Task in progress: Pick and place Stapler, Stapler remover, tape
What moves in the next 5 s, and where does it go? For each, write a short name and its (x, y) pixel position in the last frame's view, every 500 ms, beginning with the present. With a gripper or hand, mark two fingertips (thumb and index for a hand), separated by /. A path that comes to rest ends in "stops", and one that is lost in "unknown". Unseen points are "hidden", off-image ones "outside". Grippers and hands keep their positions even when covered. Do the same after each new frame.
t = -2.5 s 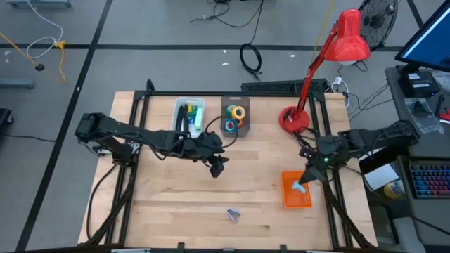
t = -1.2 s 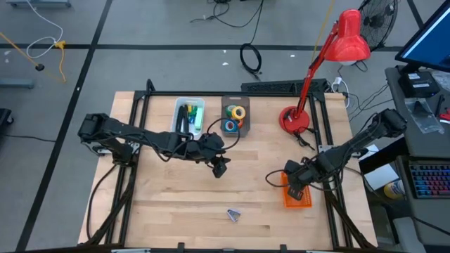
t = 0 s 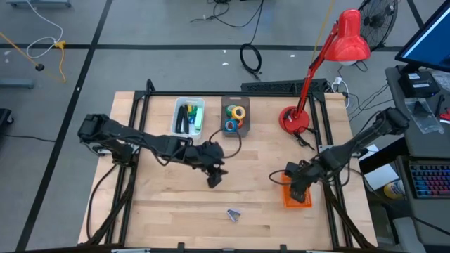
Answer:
grey staple remover: (233, 215) (233, 215) (233, 215) (233, 215) (233, 215) (233, 215) (234, 215) (234, 215) (235, 213) (241, 205) (247, 197)
robot's left gripper: (226, 163)/(228, 172) (216, 175)/(219, 184) (214, 177)/(217, 185) (194, 171)/(195, 180) (176, 159)/(175, 167) (167, 150)/(167, 158) stops
robot's right gripper: (290, 190)/(291, 187) (279, 199)/(278, 195) (260, 207)/(259, 203) (238, 210)/(238, 206) (236, 211)/(236, 207) (238, 210)/(239, 206) (237, 212)/(238, 209) (238, 212)/(238, 208) (238, 212)/(238, 209) (237, 211)/(238, 210) (238, 204)/(238, 204)

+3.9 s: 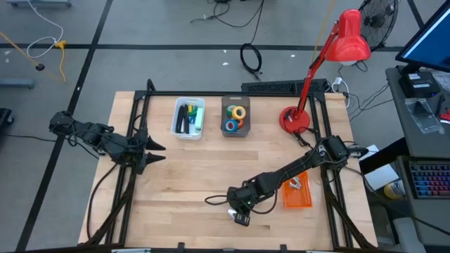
grey staple remover: (234, 214) (240, 207) (246, 199) (255, 193) (281, 193) hidden hidden hidden hidden (297, 197) (297, 197)
robot's left gripper: (166, 150)/(166, 158) (166, 150)/(166, 158) (166, 150)/(166, 158) (166, 150)/(166, 158) (166, 150)/(166, 158) (167, 150)/(166, 158) (168, 149)/(167, 158) (166, 150)/(163, 159) (174, 151)/(171, 161) (172, 143)/(171, 153) (165, 134)/(165, 144)
robot's right gripper: (238, 212)/(239, 209) (237, 211)/(237, 211) (238, 207)/(238, 206) (265, 187)/(265, 187) (297, 190)/(297, 190) (298, 193)/(298, 193) (298, 195)/(300, 193) (286, 180)/(288, 178) (286, 158)/(287, 155) (299, 142)/(300, 139) (301, 143)/(301, 140)

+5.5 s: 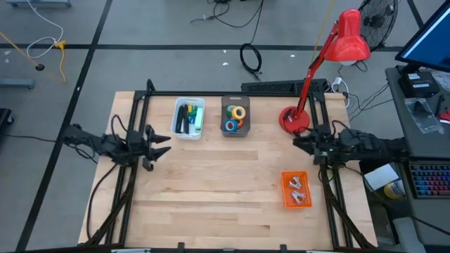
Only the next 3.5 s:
human hand: outside outside outside outside outside (444, 232)/(442, 224) (431, 227)/(428, 218) (423, 224)/(420, 214)
robot's right gripper: (293, 143)/(294, 140) (282, 149)/(283, 147) (282, 148)/(282, 146) (284, 143)/(284, 141) stops

